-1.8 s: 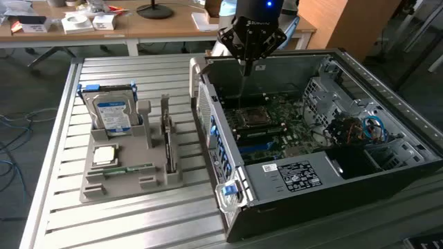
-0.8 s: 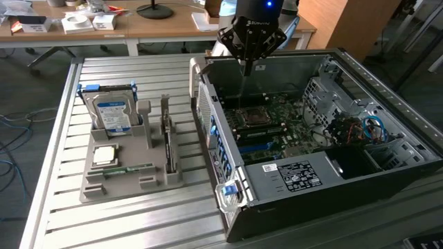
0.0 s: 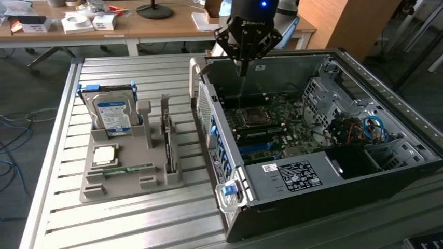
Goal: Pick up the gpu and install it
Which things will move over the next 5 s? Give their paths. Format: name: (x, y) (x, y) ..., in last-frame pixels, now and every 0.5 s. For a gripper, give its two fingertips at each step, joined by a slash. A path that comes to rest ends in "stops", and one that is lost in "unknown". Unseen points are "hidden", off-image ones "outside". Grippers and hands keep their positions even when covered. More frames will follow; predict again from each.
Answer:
gripper: (241, 74)/(241, 74) (233, 75)/(232, 75) (224, 76)/(224, 76) (215, 77)/(214, 77) (204, 77)/(204, 78) (193, 78)/(192, 78) (184, 79)/(184, 79) (179, 80)/(178, 80) (179, 80)/(178, 80) (173, 80)/(173, 80) (168, 81)/(168, 81)

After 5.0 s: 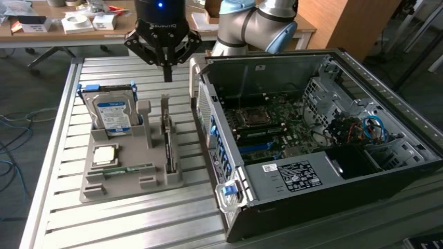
gripper: (168, 81)/(168, 81) (168, 82)/(167, 82) (166, 84)/(166, 84) (165, 88)/(165, 88) (165, 91)/(165, 91) (165, 92)/(165, 92) (165, 92)/(165, 92) (165, 92)/(165, 92) (165, 92)/(165, 92) (166, 92)/(164, 92) (172, 92)/(158, 93)

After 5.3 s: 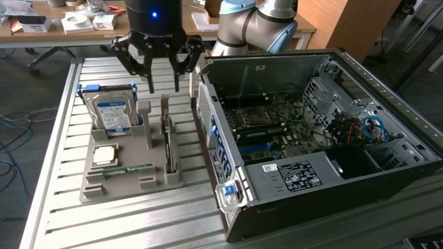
gripper: (175, 91)/(155, 92) (177, 91)/(153, 93) (177, 95)/(154, 96) (177, 98)/(154, 100) (177, 101)/(155, 103) (178, 105)/(155, 106) (178, 108)/(156, 110) (178, 110)/(156, 112) (178, 112)/(156, 114) (178, 113)/(156, 115) (178, 116)/(157, 117)

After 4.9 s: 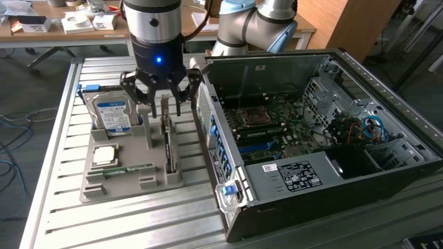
gripper: (178, 115)/(157, 117) (178, 117)/(157, 119) (178, 117)/(157, 119) (178, 119)/(156, 121) (178, 122)/(157, 124) (178, 125)/(157, 127) (178, 126)/(157, 128) (179, 128)/(158, 130) (179, 131)/(158, 133) (179, 134)/(158, 136) (179, 136)/(159, 138)

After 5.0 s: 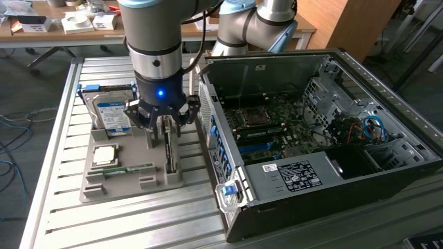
gripper: (179, 136)/(159, 138) (179, 136)/(159, 139) (179, 139)/(159, 141) (179, 141)/(160, 144) (180, 143)/(160, 145) stops

